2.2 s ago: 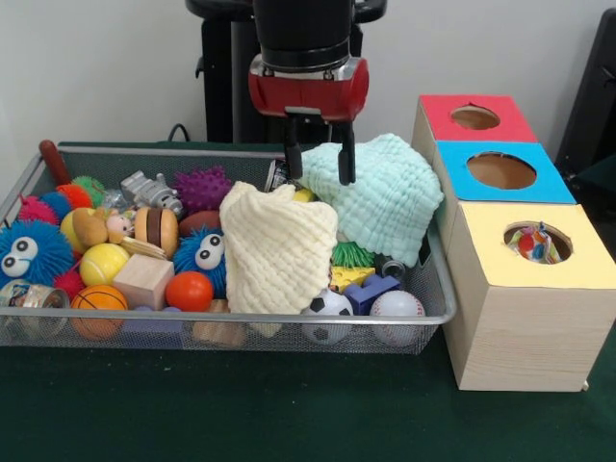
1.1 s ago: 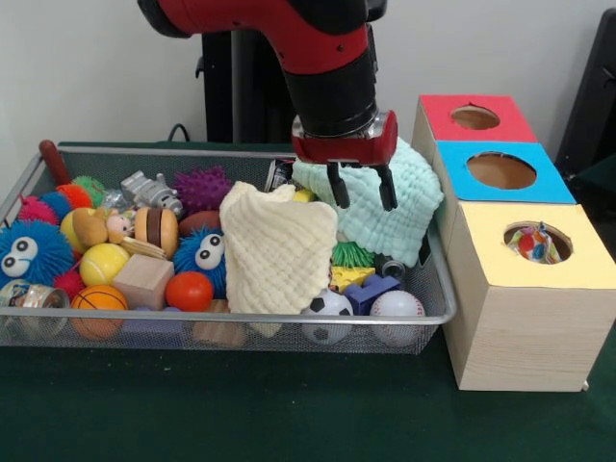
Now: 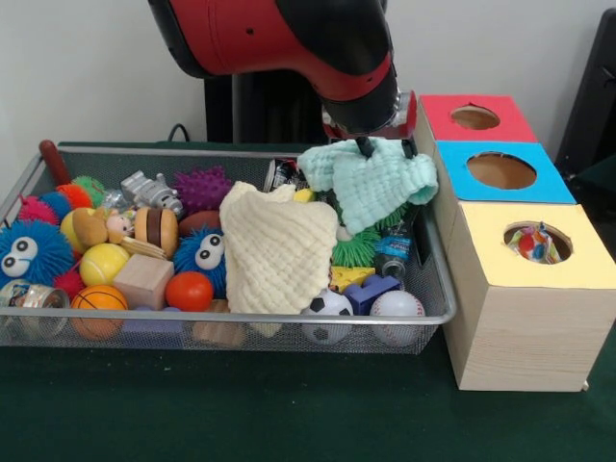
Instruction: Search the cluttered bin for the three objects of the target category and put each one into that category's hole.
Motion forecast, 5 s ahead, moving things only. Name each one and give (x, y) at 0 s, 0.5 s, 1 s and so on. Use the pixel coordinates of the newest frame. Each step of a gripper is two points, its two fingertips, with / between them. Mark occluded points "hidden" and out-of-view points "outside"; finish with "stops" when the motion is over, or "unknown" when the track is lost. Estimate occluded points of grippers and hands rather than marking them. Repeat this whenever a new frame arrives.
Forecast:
mint green cloth: (372, 179) (371, 178) (372, 178) (371, 176) (351, 161) (322, 121) (305, 105) (300, 108) (299, 130) (300, 137) (299, 143)
gripper: (403, 157)/(373, 158) (399, 157)/(369, 158) (383, 158)/(383, 158) (381, 157)/(381, 157) (356, 130)/(356, 130) (324, 82)/(324, 82) (308, 68)/(308, 68) (305, 71)/(305, 71) (303, 98)/(303, 98) (303, 104)/(303, 104) (302, 112)/(302, 112)

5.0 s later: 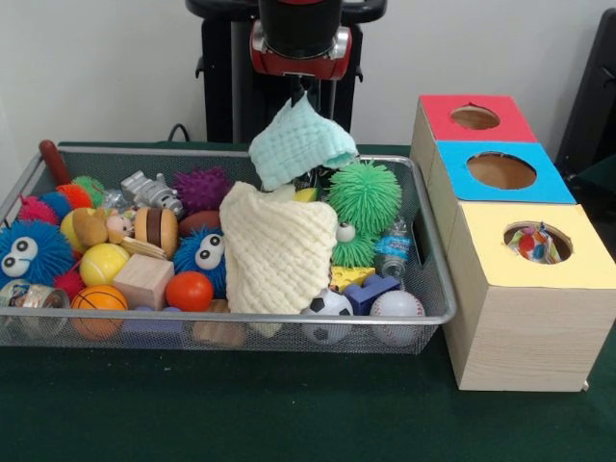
mint green cloth: (299, 143) (297, 151) (274, 162) (248, 181) (219, 211) (229, 231) (269, 238) (316, 239) (343, 276) (357, 333) (357, 334)
cream cloth: (275, 252) (275, 252) (275, 253) (273, 257) (268, 272) (268, 282) (269, 279) (265, 271) (262, 269) stops
gripper: (302, 112)/(302, 112) (300, 118)/(300, 118) (266, 127)/(266, 127) (236, 159)/(236, 159) (210, 181)/(210, 181) (229, 198)/(229, 198) (295, 207)/(295, 207) (351, 214)/(351, 214) (367, 212)/(363, 213) (399, 204)/(359, 216) (381, 197)/(343, 203)

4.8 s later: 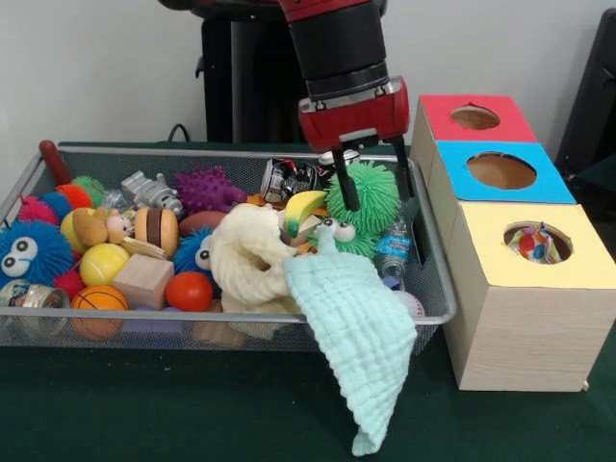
gripper: (397, 202)/(358, 210) (351, 188)/(314, 190) (298, 183)/(262, 182) (272, 184)/(236, 181) (243, 203)/(207, 199) (239, 228)/(203, 226) (265, 257)/(228, 261) (313, 261)/(277, 268) (320, 250)/(286, 257) (337, 249)/(303, 256) (338, 232)/(304, 238)

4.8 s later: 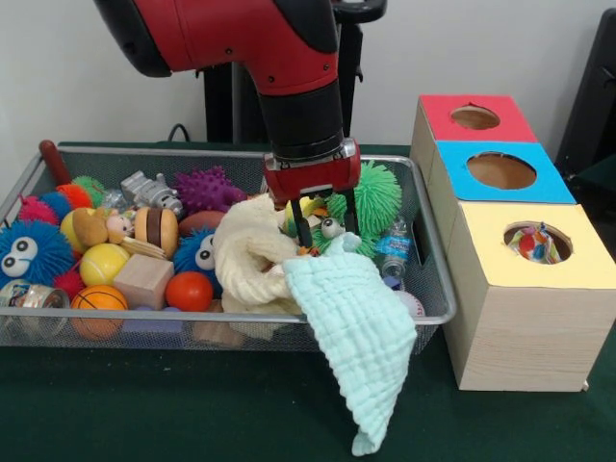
cream cloth: (260, 265) (260, 265) (260, 265) (259, 268) (257, 272) (256, 274) (257, 265) (265, 240) (290, 208) (330, 168) (360, 136)
gripper: (344, 239)/(310, 246) (309, 218)/(275, 220) (278, 215)/(244, 215) (275, 245)/(242, 246) (269, 254)/(236, 254) (249, 259)/(249, 259) (255, 229)/(255, 229) (253, 166)/(253, 166) (304, 133)/(304, 133) (352, 70)/(352, 70) (375, 32)/(375, 32)

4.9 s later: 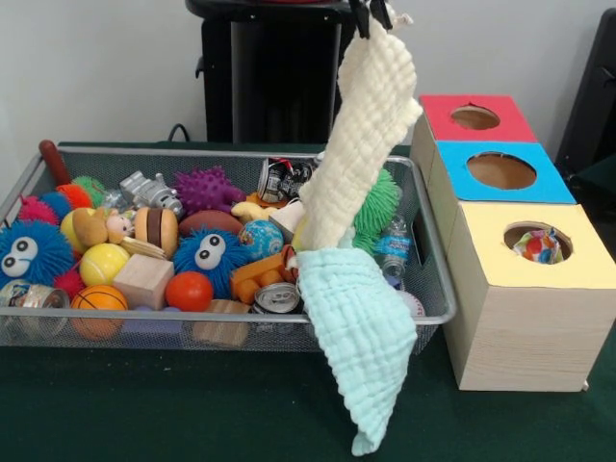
cream cloth: (360, 137) (363, 128) (336, 159) (318, 181) (309, 193) (305, 205) (301, 204) (295, 200) (291, 196) stops
gripper: (374, 34)/(374, 34) (374, 30)/(374, 30) (352, 82)/(352, 82) (324, 115)/(324, 115) (299, 138)/(299, 138) (289, 173)/(277, 173) (297, 178)/(264, 179) (232, 131)/(198, 128) (156, 109)/(123, 104) (206, 156)/(173, 155) (248, 164)/(217, 165)

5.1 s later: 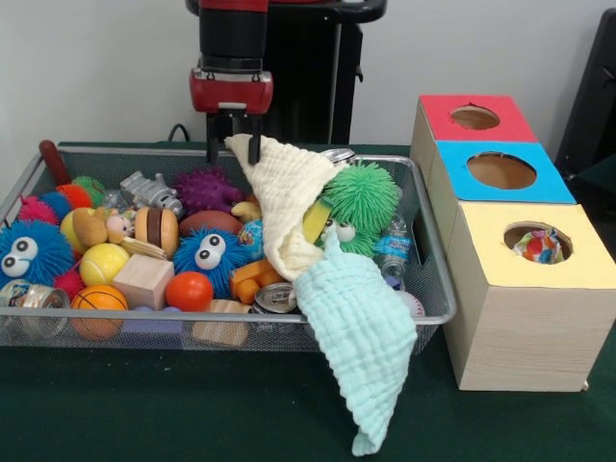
cream cloth: (289, 197) (279, 195) (270, 194) stops
gripper: (245, 163)/(215, 163) (225, 159)/(195, 158) (206, 156)/(176, 154) (158, 145)/(128, 141) (124, 122)/(94, 117) (112, 120)/(81, 115) (102, 123)/(72, 120) (103, 137)/(76, 134) (110, 162)/(83, 160) (101, 166)/(74, 163) (86, 162)/(59, 160)

